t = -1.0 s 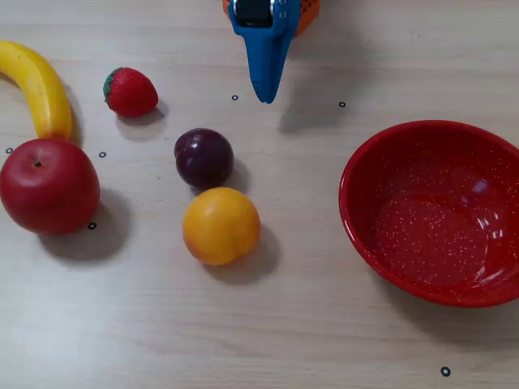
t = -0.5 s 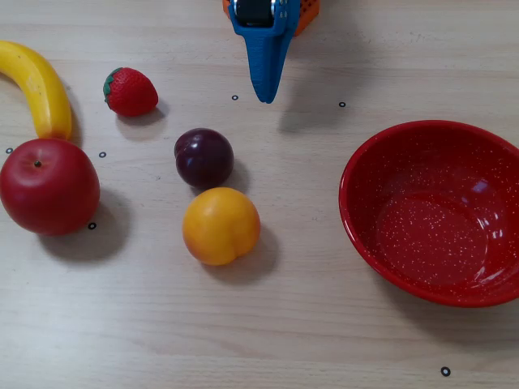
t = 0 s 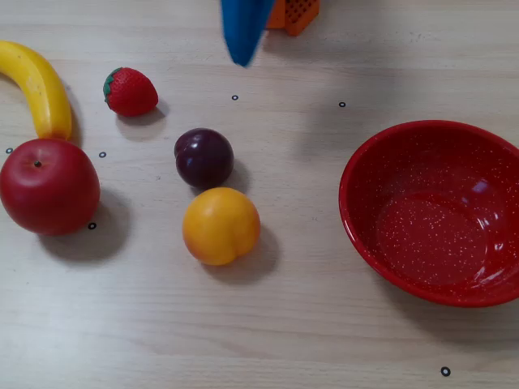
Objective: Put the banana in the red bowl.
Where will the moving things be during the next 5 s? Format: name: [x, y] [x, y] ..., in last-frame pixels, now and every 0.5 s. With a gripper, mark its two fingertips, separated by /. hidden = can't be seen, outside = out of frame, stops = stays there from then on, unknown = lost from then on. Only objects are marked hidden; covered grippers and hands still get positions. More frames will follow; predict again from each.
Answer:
yellow banana: [31, 75] [31, 75] [31, 75] [31, 75] [31, 75] [32, 75] [23, 64] [18, 37] [107, 14] [375, 17] [450, 97]
blue robot gripper: [239, 64]/[245, 66] [115, 32]/[130, 36] [63, 31]/[96, 32] [10, 29]/[63, 29] [8, 82]/[67, 63] [19, 106]/[70, 80] [17, 95]/[56, 73] [16, 73]/[49, 52] [118, 42]/[130, 27] [406, 29]/[399, 19] [453, 137]/[436, 103]

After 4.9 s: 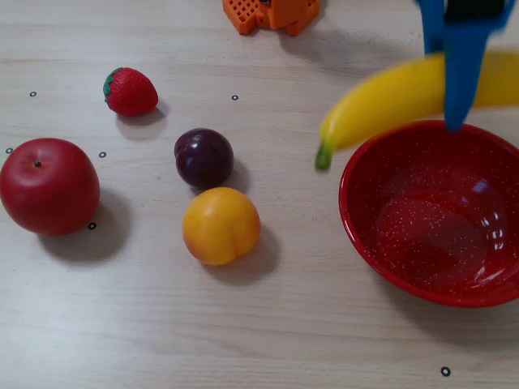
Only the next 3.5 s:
yellow banana: [450, 86] [451, 143] [452, 199] [452, 210] stops
blue robot gripper: [453, 130]/[437, 97] [451, 165]/[432, 128] [448, 199]/[428, 159] outside outside outside outside [254, 101]/[260, 103]

